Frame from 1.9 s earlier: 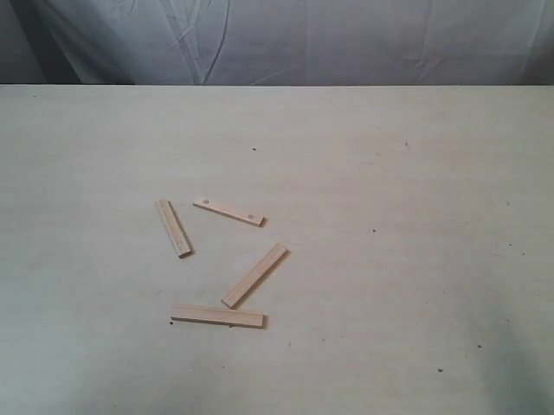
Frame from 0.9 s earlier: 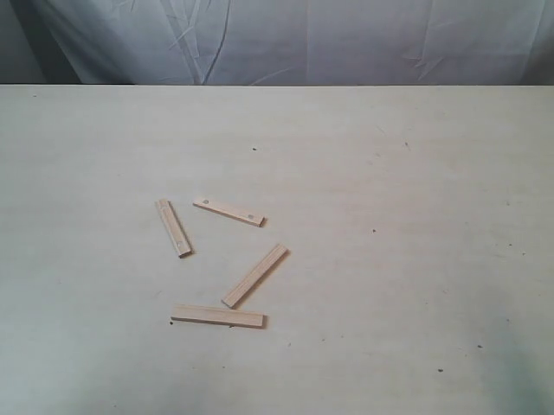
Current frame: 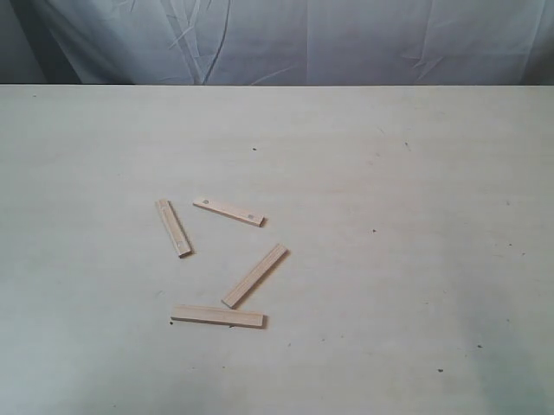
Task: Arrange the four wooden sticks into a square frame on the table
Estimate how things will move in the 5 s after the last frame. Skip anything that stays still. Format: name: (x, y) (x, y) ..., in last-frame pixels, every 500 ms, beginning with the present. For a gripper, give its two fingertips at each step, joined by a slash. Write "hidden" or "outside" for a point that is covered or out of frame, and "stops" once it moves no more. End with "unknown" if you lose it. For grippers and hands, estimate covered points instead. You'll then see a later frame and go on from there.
robot's right gripper: outside outside outside (338, 180)/(338, 180) (233, 219)/(233, 219) (247, 225)/(247, 225) (250, 210)/(250, 210) (243, 195)/(243, 195) (205, 220)/(205, 220) (199, 211)/(199, 211) (198, 219)/(198, 219)

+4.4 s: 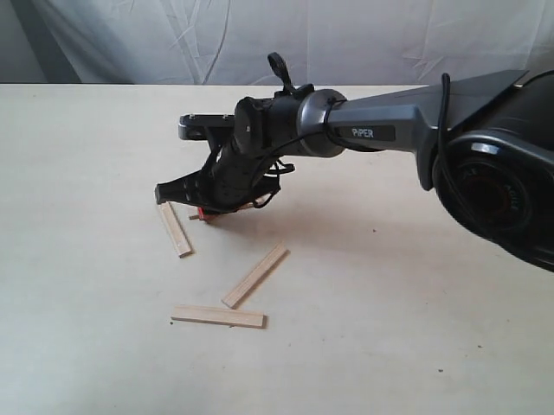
wooden stick with two dots: (173, 228) (173, 228) (173, 228) (173, 228) (173, 228) (173, 228) (173, 228) (173, 228) (170, 229) (164, 232) (161, 233)
robot's right gripper: (201, 216)/(201, 216) (198, 217)/(198, 217) (195, 210)/(195, 210) (226, 190)/(226, 190) (277, 238)/(277, 238) (247, 258)/(247, 258) (241, 248)/(241, 248) (210, 229)/(210, 229) (200, 239)/(200, 239) (172, 259)/(172, 259) (193, 221)/(193, 221)

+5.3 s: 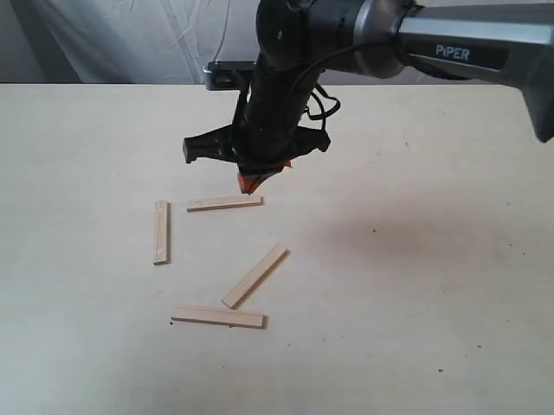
wooden stick with two dots: (161, 233) (161, 233) (161, 233) (160, 233) (159, 224) (165, 214) (184, 218) (196, 220) stops
robot's left gripper: outside (141, 218)/(141, 218) (160, 226)/(170, 227) (147, 237)/(181, 238) (158, 239)/(173, 239) (166, 210)/(182, 209) (193, 229)/(208, 228) (186, 229)/(214, 227) (123, 205)/(157, 204) (63, 212)/(89, 210) (62, 204)/(89, 201)
robot's right gripper: (244, 189)/(244, 189) (323, 191)/(323, 191) (383, 216)/(383, 216) (385, 221)/(385, 221) (384, 220)/(384, 220) (379, 218)/(379, 218) (378, 217)/(378, 217) (354, 223)/(354, 223) (281, 232)/(311, 236) (222, 264)/(254, 273) (222, 251)/(254, 259)

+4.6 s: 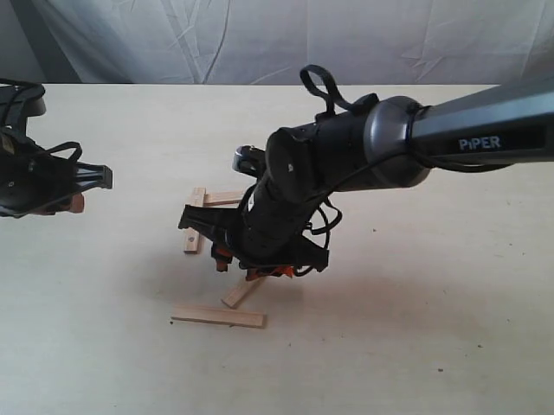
plain wooden stick: (255, 276) (251, 276) (248, 276) (262, 211) (257, 205) (252, 210) (249, 212) (249, 213) (249, 213) hidden hidden
robot's left gripper: (60, 208)/(88, 206) (62, 204)/(90, 201) (65, 202)/(92, 198) (68, 200)/(95, 195) (72, 192)/(98, 188) (75, 189)/(101, 184) (75, 188)/(101, 183) (76, 187)/(102, 183) (76, 190)/(102, 186) (77, 187)/(103, 183) (78, 185)/(104, 181)
robot's right gripper: (219, 267)/(250, 276) (224, 264)/(256, 273) (235, 288)/(251, 294) (249, 215)/(267, 219) (249, 223)/(265, 222) (242, 225)/(257, 222) (244, 228)/(259, 225) (223, 209)/(260, 205) (188, 302)/(214, 267) (203, 332)/(223, 293) (216, 331)/(224, 315)

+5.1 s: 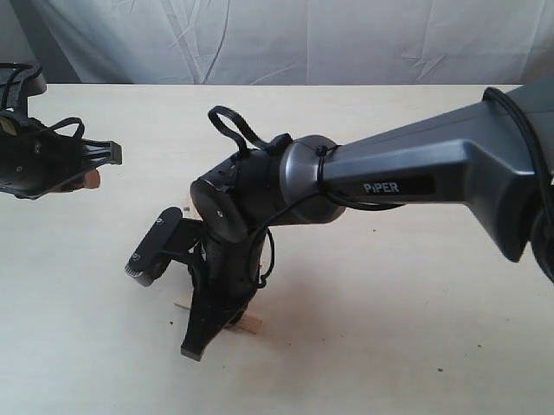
plain wooden stick: (218, 313) (222, 276) (223, 262) (224, 247) (223, 239) stops
robot's left gripper: (78, 184)/(104, 180) (80, 176)/(105, 173) (98, 199)/(122, 195) (107, 211)/(130, 207) (108, 209)/(130, 204) (106, 207)/(129, 203) (63, 185)/(64, 185) outside outside stops
robot's right gripper: (216, 329)/(224, 313) (225, 289)/(229, 270) (252, 235)/(250, 218) (232, 247)/(229, 232) (227, 247)/(224, 233) (217, 240)/(221, 210) (307, 179)/(308, 179) (489, 167)/(490, 167) outside outside outside

